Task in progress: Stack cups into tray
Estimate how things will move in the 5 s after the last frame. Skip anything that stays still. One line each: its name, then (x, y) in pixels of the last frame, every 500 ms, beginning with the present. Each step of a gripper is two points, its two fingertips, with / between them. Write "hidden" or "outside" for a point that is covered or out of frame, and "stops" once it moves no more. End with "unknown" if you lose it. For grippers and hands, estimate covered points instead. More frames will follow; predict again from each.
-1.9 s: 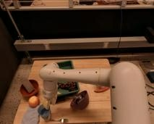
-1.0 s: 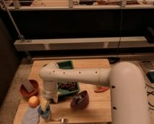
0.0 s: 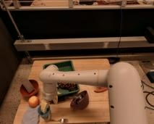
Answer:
blue-rimmed cup: (45, 113) (45, 113) (45, 113) (44, 112) (45, 104) (53, 94) (55, 92) (60, 90) (65, 86) (73, 83) (80, 81)
robot's right gripper: (55, 104)/(44, 113) (55, 105)/(44, 115) (54, 107)/(44, 115) (49, 110)/(47, 111) (49, 104)/(48, 105) (60, 92)/(59, 92) (59, 92)/(58, 92) (63, 90)/(63, 90) (71, 86)/(70, 87) (77, 84)/(76, 84) (85, 82)/(84, 82)

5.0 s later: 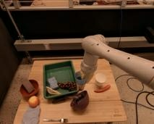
blue-rimmed cup: (80, 81) (83, 80) (87, 76) (101, 67) (109, 62) (107, 65) (104, 67) (103, 70) (102, 72) (102, 73) (102, 76)
robot's right gripper: (85, 82)/(84, 82) (89, 82)/(88, 82) (92, 79)/(91, 79) (106, 69)/(105, 69) (114, 66)/(113, 65) (110, 68)/(109, 68) (107, 70)/(106, 69) (106, 73)/(105, 72) (106, 75)/(105, 74) (110, 77)/(101, 75) (112, 77)/(99, 74)

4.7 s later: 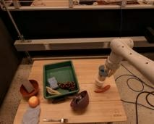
blue-rimmed cup: (103, 73) (102, 77) (101, 80) stops
robot's right gripper: (112, 78)/(100, 74) (112, 77)/(99, 74) (112, 77)/(99, 74) (112, 77)/(99, 74) (112, 78)/(99, 74) (110, 79)/(97, 77) (113, 80)/(100, 77) (113, 82)/(101, 80) (114, 84)/(101, 81) (111, 84)/(100, 81) (107, 86)/(100, 84)

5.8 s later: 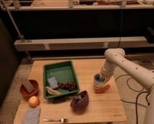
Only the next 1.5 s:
blue-rimmed cup: (99, 81) (98, 70) (92, 63) (86, 60)
white paper cup: (99, 82) (98, 71) (92, 64) (86, 61)
robot's right gripper: (102, 83)/(101, 83) (101, 74)/(100, 74) (96, 66)/(95, 66) (90, 63)/(89, 63)

